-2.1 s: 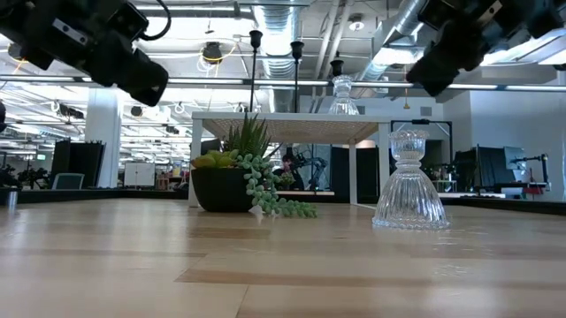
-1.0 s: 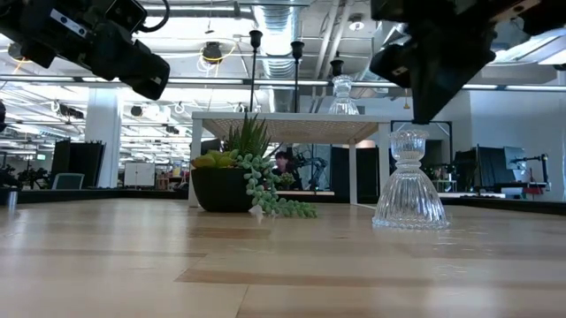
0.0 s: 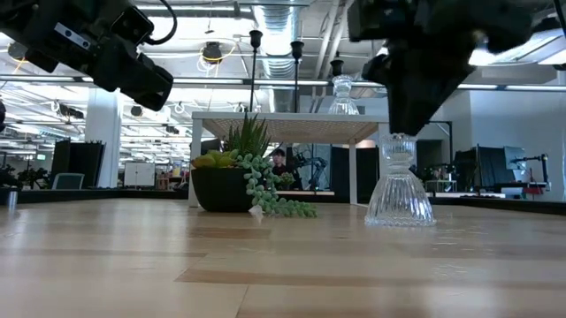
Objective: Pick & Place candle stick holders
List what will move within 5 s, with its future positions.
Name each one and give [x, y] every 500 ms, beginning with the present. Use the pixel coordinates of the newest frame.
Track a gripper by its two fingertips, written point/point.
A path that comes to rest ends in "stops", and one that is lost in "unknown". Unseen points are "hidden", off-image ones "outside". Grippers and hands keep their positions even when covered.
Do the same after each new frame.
ribbed glass candlestick holder: [399, 182] [410, 176] [394, 112] [329, 55] [307, 70] [299, 94] [297, 96] [297, 97] [301, 97] stops
robot's right gripper: [410, 135]/[397, 136] [412, 155]/[407, 155] [398, 80]/[396, 81] [333, 25]/[332, 26] [312, 48]/[311, 49] [304, 75]/[303, 76] [301, 80]/[300, 80] [300, 84]/[299, 84] [303, 85]/[300, 84] [302, 68]/[299, 66] [328, 43]/[327, 43]

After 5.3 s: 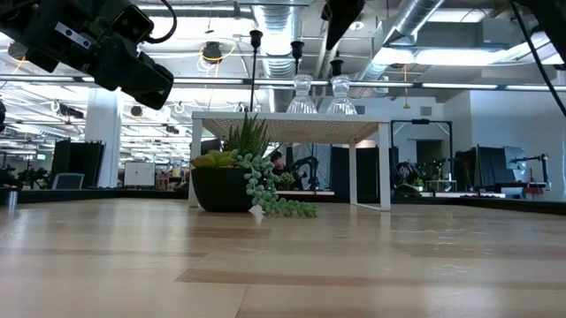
robot's right gripper: [329, 51]/[328, 51] [341, 80]/[341, 80] [347, 77]/[347, 77] [335, 78]/[335, 78] [339, 79]/[339, 79] [338, 80]/[338, 80] [345, 93]/[345, 93] [345, 92]/[345, 92] [340, 72]/[340, 72] [346, 61]/[346, 61] [380, 44]/[380, 44]

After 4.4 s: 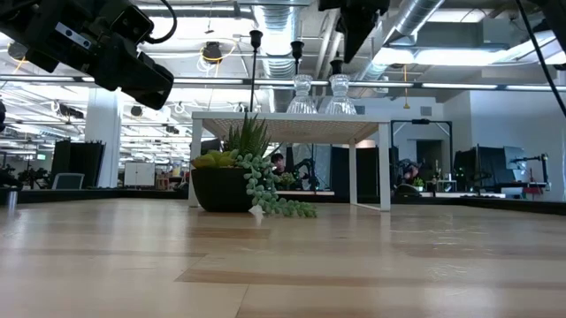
robot's right gripper: [346, 64]/[346, 64] [378, 42]/[378, 42] [348, 71]/[348, 71] [329, 83]/[329, 83] [318, 83]/[318, 83] [325, 83]/[325, 83] [334, 82]/[334, 82] [328, 83]/[328, 83] [325, 90]/[325, 90] [331, 90]/[331, 90] [312, 74]/[312, 74]

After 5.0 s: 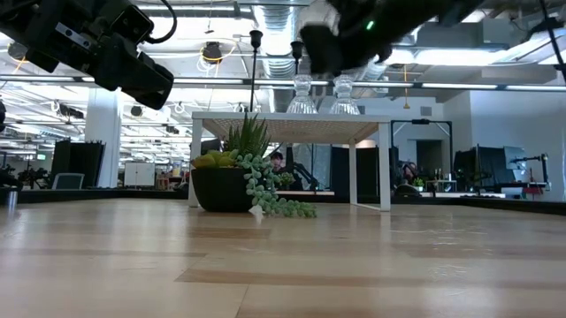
robot's left gripper: [165, 81]/[165, 80] [165, 81]/[165, 80] [144, 77]/[144, 77] [99, 51]/[99, 51] [14, 45]/[14, 45] outside outside outside outside outside outside
robot's right gripper: [312, 74]/[312, 74] [378, 69]/[378, 69] [396, 100]/[396, 100] [389, 104]/[389, 104] [388, 105]/[388, 105] [383, 97]/[383, 97] [376, 90]/[376, 90] stops

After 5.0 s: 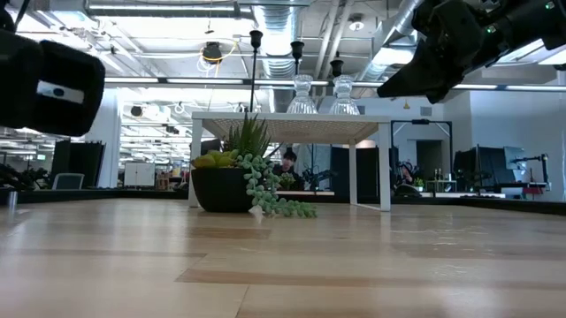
ribbed glass candlestick holder: hidden hidden hidden hidden hidden [109, 154] [174, 79] [226, 53] [256, 69] [250, 82] [248, 89]
robot's left gripper: outside outside outside outside outside [145, 94]/[93, 70] [195, 30]/[176, 7] [242, 5]/outside [258, 60]/[266, 57] [254, 66]/[262, 63] [250, 77]/[259, 73]
robot's right gripper: [378, 93]/[378, 93] [379, 95]/[379, 95] [380, 96]/[380, 96] [381, 99]/[381, 99] [382, 100]/[382, 100] [383, 103]/[383, 103] [387, 109]/[387, 109] [386, 109]/[386, 109] [391, 116]/[391, 116] stops

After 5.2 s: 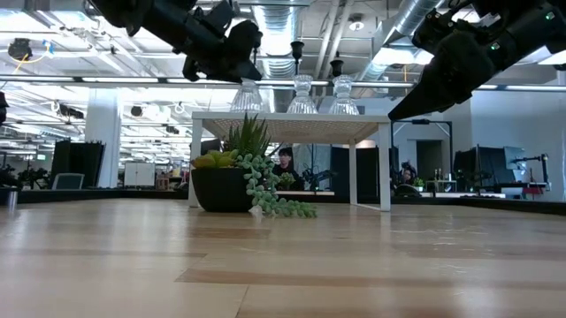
ribbed glass candlestick holder: [249, 91] [252, 95] [254, 98] [254, 98] [254, 98] [255, 97] [262, 94] stops
robot's left gripper: [251, 80]/[260, 77] [253, 91]/[262, 88] [255, 95]/[266, 90] [254, 94]/[268, 89] [252, 94]/[271, 87] [258, 94]/[279, 80] [253, 70]/[270, 51] [227, 82]/[241, 71] [231, 81]/[233, 77] [239, 96]/[239, 95] [241, 58]/[241, 58]

